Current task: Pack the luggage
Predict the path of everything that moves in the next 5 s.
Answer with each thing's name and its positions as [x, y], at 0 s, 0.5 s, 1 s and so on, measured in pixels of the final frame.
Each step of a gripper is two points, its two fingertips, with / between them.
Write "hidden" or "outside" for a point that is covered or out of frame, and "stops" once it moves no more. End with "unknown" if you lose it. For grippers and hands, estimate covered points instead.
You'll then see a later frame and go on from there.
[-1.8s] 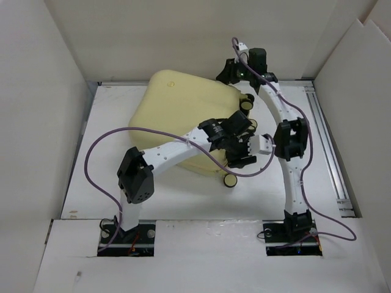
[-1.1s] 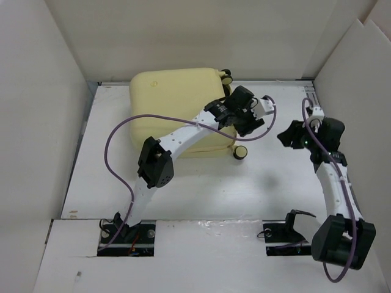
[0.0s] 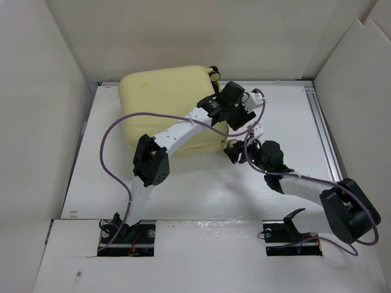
pale yellow wheeled suitcase: [173, 111] [173, 111] [173, 111] [173, 111] [173, 110] [172, 110] [172, 110] [172, 110] [172, 110] [168, 112] [164, 115]
robot's left gripper: [237, 115]/[243, 124] [237, 115]/[243, 124] [237, 115]/[243, 124] [237, 115]/[242, 124] [236, 115]/[242, 123] [236, 114]/[242, 123] [236, 114]/[241, 123] [236, 114]/[241, 122] [236, 114]/[241, 122] [234, 115]/[239, 124] [227, 131]/[228, 141]
robot's right gripper: [223, 149]/[231, 145] [223, 158]/[233, 150] [220, 162]/[228, 156] [217, 143]/[225, 137] [221, 141]/[222, 141] [219, 143]/[221, 141] [219, 143]/[221, 141] [220, 141]/[221, 141] [220, 141]/[220, 141] [226, 132]/[226, 132] [219, 137]/[219, 137]

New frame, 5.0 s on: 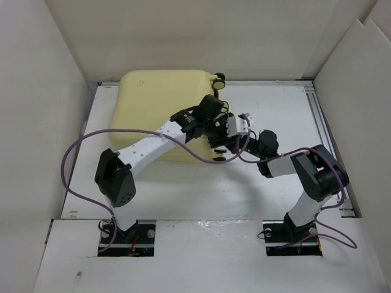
pale yellow wheeled suitcase: [164, 115] [170, 122] [176, 124] [177, 125] [177, 125] [175, 123] [175, 120] [177, 114] [178, 111] stops
robot's left gripper: [226, 133]/[227, 144] [215, 163]/[212, 174] [208, 171]/[204, 182] [206, 170]/[202, 181] [179, 112]/[192, 139] [110, 132]/[114, 133] [116, 118]/[121, 118] [115, 94]/[131, 100] [145, 145]/[156, 164] [152, 149]/[164, 167] [159, 151]/[166, 158]
robot's right gripper: [219, 137]/[219, 137] [221, 138]/[221, 138] [241, 123]/[241, 123] [240, 115]/[240, 115] [238, 116]/[238, 116] [236, 119]/[236, 119] [218, 145]/[218, 145] [183, 169]/[183, 169] [177, 163]/[177, 163] [176, 163]/[176, 163] [178, 160]/[178, 160]

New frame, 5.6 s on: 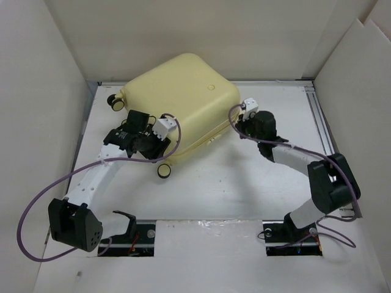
pale yellow wheeled suitcase: [180, 108] [179, 107] [177, 107] [177, 107] [171, 108] [169, 111] [169, 111] [169, 111] [173, 105] [174, 95] [174, 94]
robot's left gripper: [154, 149]/[161, 156] [153, 147]/[160, 154] [136, 106]/[158, 121] [110, 135]/[121, 135] [109, 101]/[122, 103] [111, 89]/[131, 104] [96, 109]/[107, 131] [105, 111]/[112, 130] [106, 113]/[112, 122] [115, 111]/[120, 121] [116, 110]/[122, 122]
robot's right gripper: [237, 125]/[237, 125] [242, 104]/[242, 104] [237, 106]/[237, 106] [236, 108]/[236, 108] [217, 139]/[217, 139] [208, 153]/[208, 153] [207, 153]/[207, 153] [208, 152]/[208, 152] [220, 140]/[220, 140] [229, 113]/[229, 113] [228, 112]/[228, 112]

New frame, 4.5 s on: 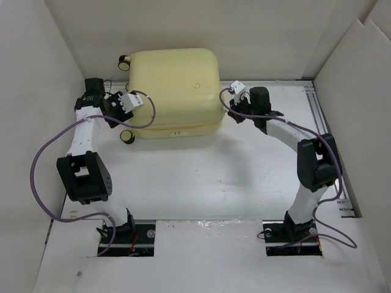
pale yellow wheeled suitcase: [174, 94] [174, 94] [175, 94] [177, 92] [177, 92] [175, 93] [170, 96] [161, 109] [153, 118] [145, 123] [144, 123]
robot's left gripper: [116, 111]/[121, 121] [116, 109]/[123, 123] [125, 111]/[130, 123] [132, 115]/[137, 127] [133, 115]/[137, 128] [124, 93]/[135, 107] [111, 95]/[127, 96] [107, 95]/[123, 101] [113, 61]/[130, 74] [173, 101]/[178, 117] [178, 178]/[178, 194]
robot's right gripper: [229, 112]/[229, 112] [228, 112]/[228, 112] [229, 111]/[229, 111] [231, 94]/[231, 94] [221, 77]/[221, 77] [216, 78]/[216, 78] [215, 90]/[215, 90] [208, 119]/[208, 119] [198, 139]/[198, 139] [185, 156]/[185, 156] [186, 156]/[186, 156]

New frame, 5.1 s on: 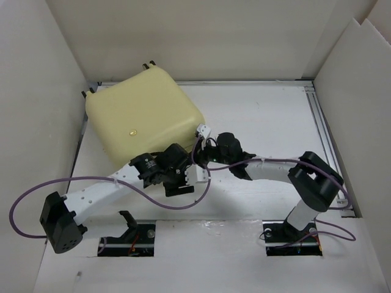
robot's left gripper: [178, 175]/[179, 190] [178, 163]/[184, 180] [182, 164]/[183, 167] [171, 177]/[172, 180] [166, 182]/[166, 185] stops
robot's right gripper: [186, 156]/[186, 156] [185, 156]/[185, 156] [187, 155]/[187, 155] [183, 161]/[183, 161] [219, 139]/[219, 139] [211, 140]/[219, 131] [204, 133]/[205, 123] [199, 148]/[197, 138] [196, 146]/[195, 139] [196, 139]/[196, 138] [198, 151]/[197, 145]

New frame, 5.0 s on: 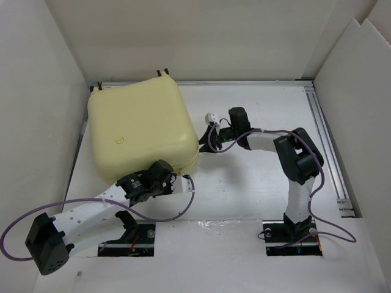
pale yellow wheeled suitcase: [142, 129] [142, 129] [142, 129] [141, 129] [139, 131] [136, 133] [136, 134] [136, 134] [137, 135] [143, 141] [149, 151]
robot's left gripper: [164, 182]/[164, 185] [164, 182]/[164, 185] [164, 182]/[164, 185] [164, 181]/[164, 184] [157, 186]/[157, 188] [158, 185]/[159, 192] [163, 119]/[181, 141] [66, 125]/[92, 122] [56, 155]/[80, 147] [77, 147]/[86, 146] [94, 157]/[95, 157]
robot's right gripper: [198, 151]/[197, 145] [197, 149]/[196, 144] [197, 141]/[197, 141] [200, 153]/[200, 153] [191, 166]/[191, 166] [189, 169]/[189, 169] [188, 170]/[188, 170] [189, 170]/[189, 170] [188, 170]/[188, 170] [183, 188]/[183, 188] [191, 199]/[191, 199]

